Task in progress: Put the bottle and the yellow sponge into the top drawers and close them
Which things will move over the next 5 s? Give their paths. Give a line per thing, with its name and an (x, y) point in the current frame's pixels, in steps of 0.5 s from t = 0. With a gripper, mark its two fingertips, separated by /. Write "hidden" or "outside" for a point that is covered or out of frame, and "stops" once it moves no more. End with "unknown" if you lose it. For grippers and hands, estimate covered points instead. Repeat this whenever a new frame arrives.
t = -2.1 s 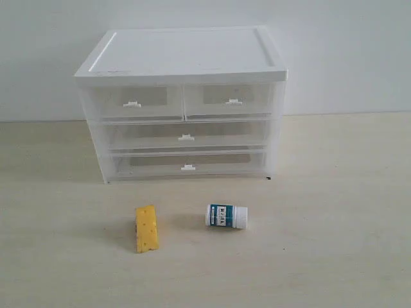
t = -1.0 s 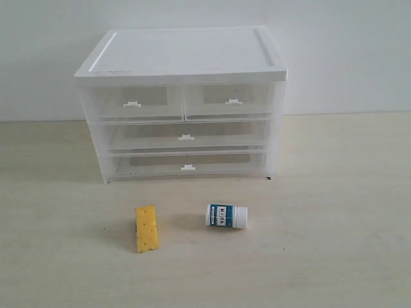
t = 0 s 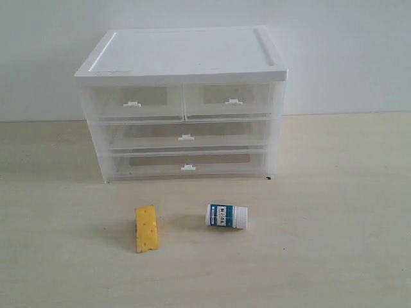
robot's left gripper: outside outside (55, 159)/(56, 158) (62, 160)/(63, 159) (75, 114)/(76, 113) (109, 99)/(110, 97) (108, 92)/(110, 91) stops
robot's right gripper: outside outside (357, 49)/(358, 53) (258, 90)/(258, 94) (253, 94)/(255, 118) (246, 95)/(250, 118) (235, 93)/(241, 115) (234, 95)/(239, 105) (230, 98)/(234, 115) (225, 87)/(226, 105) (225, 102)/(226, 103)

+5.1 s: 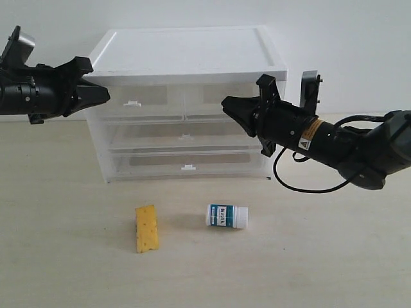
small clear plastic drawer: (229, 101) (231, 104) (232, 106) (232, 106) (232, 105) (231, 103) (229, 106) (229, 110) (229, 113) (230, 116) (231, 119)
robot's right gripper: (224, 103)/(224, 104) (223, 114)/(223, 114) (224, 144)/(224, 144) (226, 100)/(229, 121) (227, 101)/(231, 122) (228, 103)/(229, 108) (223, 112)/(224, 112) (223, 123)/(223, 123) (221, 127)/(221, 127) (223, 134)/(223, 135) (224, 140)/(224, 140)

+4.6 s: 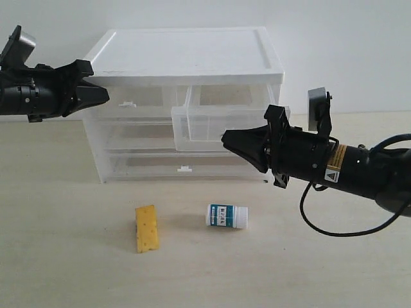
white bottle with teal label: (227, 216) (227, 216) (227, 216) (227, 216) (227, 216) (227, 216) (227, 216) (223, 218) (218, 219) stops
robot's left gripper: (106, 95)/(107, 94) (106, 95)/(108, 94) (109, 97)/(111, 96) (114, 103)/(115, 103) stops
robot's right gripper: (224, 139)/(224, 139) (223, 140)/(224, 142) (211, 149)/(220, 171) (205, 202)/(218, 212) (229, 207)/(249, 200) (225, 202)/(243, 187) (221, 213)/(240, 196) (224, 223)/(243, 204) (217, 233)/(235, 211) (218, 230)/(235, 208) (218, 228)/(235, 206)

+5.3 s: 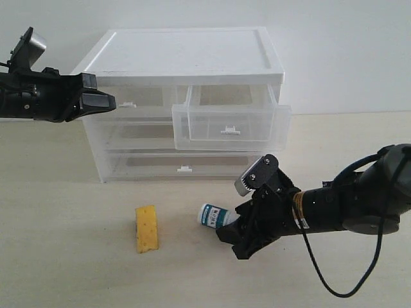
white bottle with teal label: (219, 218) (213, 214) (190, 217) (168, 109) (219, 53) (239, 70) (235, 78) (241, 115) stops
robot's right gripper: (218, 235)/(235, 214) (219, 228)/(229, 215) (191, 230)/(200, 219) (165, 120)/(175, 119) (219, 51)/(238, 51) (229, 76)/(247, 76) (225, 80)/(244, 79) (218, 85)/(250, 83) (226, 63)/(254, 65) (238, 85)/(238, 85) (249, 84)/(249, 84)

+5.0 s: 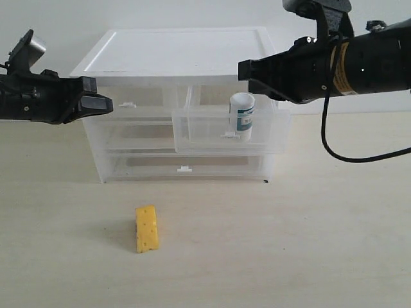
white bottle with teal label: (241, 117) (241, 117) (238, 117) (236, 116) (236, 116) (237, 117) (238, 118) (236, 118) (236, 118) (222, 116) (219, 116)
robot's right gripper: (249, 84)/(250, 84) (262, 99)/(262, 99) (197, 63)/(197, 63) (244, 78)/(244, 78) (266, 44)/(266, 44) (271, 63)/(272, 63) (252, 102)/(252, 102) (228, 87)/(228, 87) (259, 94)/(259, 94) (206, 104)/(206, 105) (195, 73)/(195, 73)

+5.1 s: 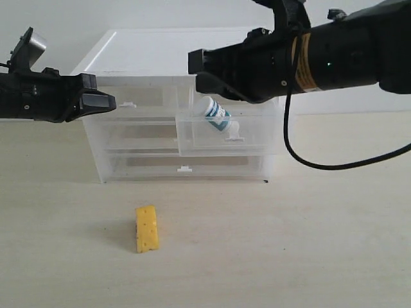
white bottle with teal label: (219, 116) (220, 118) (220, 117) (250, 109) (261, 111) (261, 113) (243, 120) (229, 124) stops
robot's right gripper: (198, 84)/(198, 84) (203, 116)/(203, 116) (191, 94)/(191, 94) (207, 102)/(207, 102) (224, 71)/(224, 71) (282, 86)/(282, 86) (264, 98)/(264, 98) (176, 82)/(176, 82) (174, 106)/(174, 106) (205, 155)/(205, 155) (219, 128)/(219, 128)

